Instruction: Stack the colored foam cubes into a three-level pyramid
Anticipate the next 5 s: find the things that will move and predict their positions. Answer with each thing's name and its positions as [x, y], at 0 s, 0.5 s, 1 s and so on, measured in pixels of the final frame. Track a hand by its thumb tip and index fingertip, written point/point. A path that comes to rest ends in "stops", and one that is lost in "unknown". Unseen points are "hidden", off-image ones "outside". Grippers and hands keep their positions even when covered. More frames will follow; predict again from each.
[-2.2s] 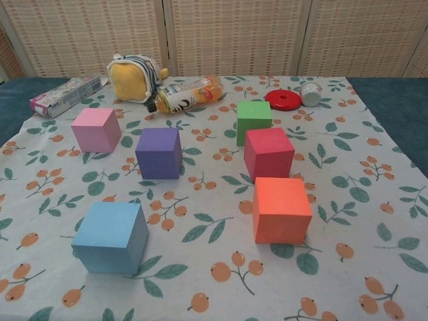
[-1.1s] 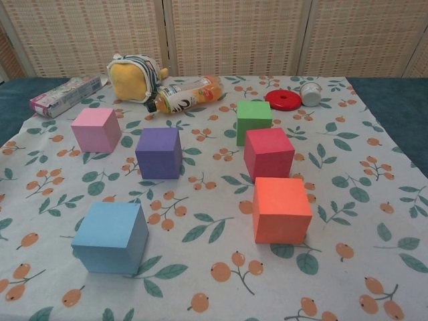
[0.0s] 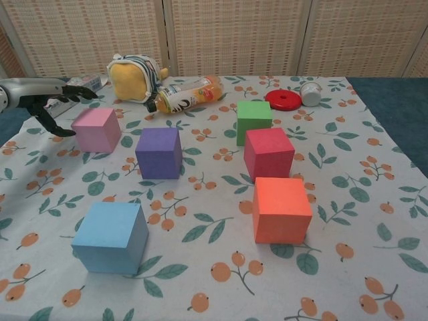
pink foam cube: [97, 130] [98, 129] [90, 131] [105, 147] [119, 148] [123, 149] stops
left robot hand: [74, 133]/[96, 97] [88, 134]/[102, 108] [78, 137]/[93, 107] [93, 155]/[110, 122] [108, 156]/[125, 124] [114, 157]/[131, 125] [115, 159]/[133, 127] [114, 161]/[135, 127] [110, 160]/[135, 120] [93, 139]/[122, 99] [77, 173]/[129, 126]

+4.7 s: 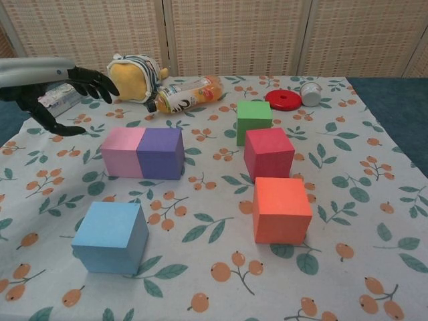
light blue foam cube: [111, 237] [111, 237] [111, 237] [111, 237] [110, 229] [86, 189] [22, 173] [3, 186] [1, 189] stops
left robot hand: [84, 130]/[118, 94] [73, 201]/[136, 147] [60, 245]/[135, 187] [79, 252]/[147, 194] [93, 249]/[149, 194] [74, 207]/[116, 159] [13, 188]/[44, 142] [0, 201]/[13, 154] [4, 188]/[23, 123] [22, 167]/[65, 103] [23, 170]/[64, 106]
right robot hand: outside outside outside outside outside outside outside outside outside [405, 127]/[378, 59] [308, 155]/[272, 96]

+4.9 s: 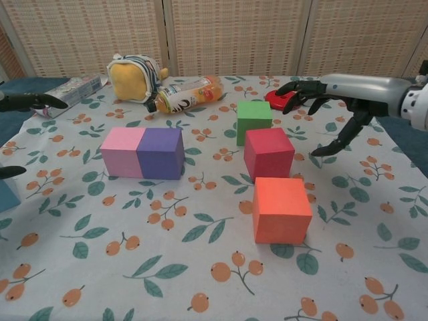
red foam cube: [269, 154] [269, 154] [269, 154] [251, 146] [229, 144] [213, 147] [205, 151] [201, 153] stops
left robot hand: [25, 170]/[66, 106] [14, 169]/[54, 104] [11, 171]/[49, 106] [3, 168]/[41, 103] [0, 167]/[38, 102] [1, 168]/[40, 103] [1, 170]/[39, 104] [0, 172]/[37, 107] stops
right robot hand: [313, 154]/[276, 94] [289, 161]/[257, 107] [282, 168]/[252, 122] [258, 157]/[237, 118] [232, 152]/[218, 118] [215, 155]/[203, 122] [207, 158]/[196, 125] [202, 161]/[191, 128] [200, 161]/[189, 129] stops

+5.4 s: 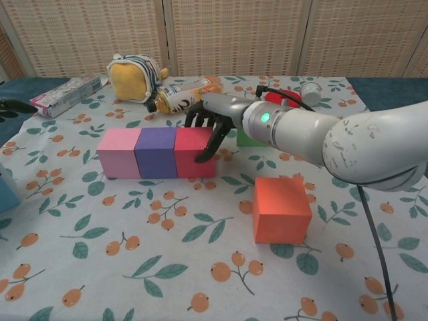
light blue foam cube: [1, 189] [1, 189] [1, 189] [1, 189] [1, 189] [1, 189] [1, 189] [1, 189] [15, 161] [54, 128] [105, 112]
left robot hand: [0, 175]/[37, 110] [0, 175]/[36, 110] [0, 173]/[35, 108] [0, 172]/[33, 106] [0, 173]/[31, 108] [0, 181]/[27, 117] [0, 193]/[21, 132] [0, 200]/[6, 143] [11, 169]/[27, 126] [49, 133]/[74, 101] [99, 117]/[128, 87]
right robot hand: [196, 160]/[186, 127] [198, 161]/[182, 111] [210, 152]/[191, 100] [223, 140]/[203, 89] [215, 145]/[196, 96] [255, 125]/[232, 70] [328, 90]/[301, 25] [395, 93]/[369, 19] outside outside outside

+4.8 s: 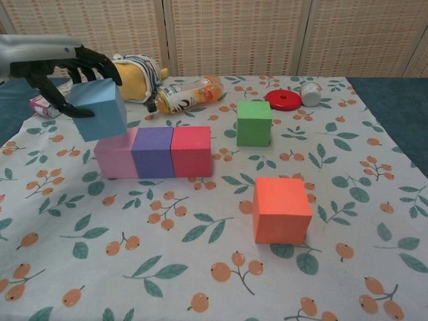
light blue foam cube: [98, 110] [115, 115] [125, 120] stops
left robot hand: [93, 114]/[120, 84] [108, 120]/[138, 92] [118, 124]/[150, 99] [119, 127]/[151, 102] [119, 127]/[151, 103] [118, 125]/[149, 101] [118, 124]/[149, 100] [118, 126]/[150, 102] [118, 127]/[153, 100] [112, 125]/[150, 89] [78, 121]/[114, 77]

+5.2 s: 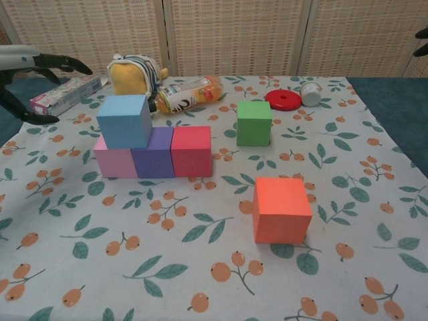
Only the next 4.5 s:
green foam cube: [254, 124] [254, 124] [254, 124] [254, 124] [253, 117] [242, 100] [213, 96] [182, 111] [170, 117] [167, 119]
left robot hand: [58, 120]/[91, 73] [26, 137]/[58, 92] [28, 144]/[61, 99] [27, 144]/[59, 98] [24, 143]/[56, 97] [26, 145]/[58, 98] [29, 147]/[61, 101] [25, 148]/[57, 101] [22, 152]/[54, 104] [20, 154]/[53, 106]
right robot hand: [427, 107]/[416, 35] [337, 121]/[309, 66] [286, 124]/[264, 78] [268, 131]/[251, 93] [261, 128]/[247, 95] [252, 112]/[236, 75] [225, 108]/[206, 68] [192, 122]/[178, 83] [180, 127]/[168, 90] [176, 129]/[165, 92]

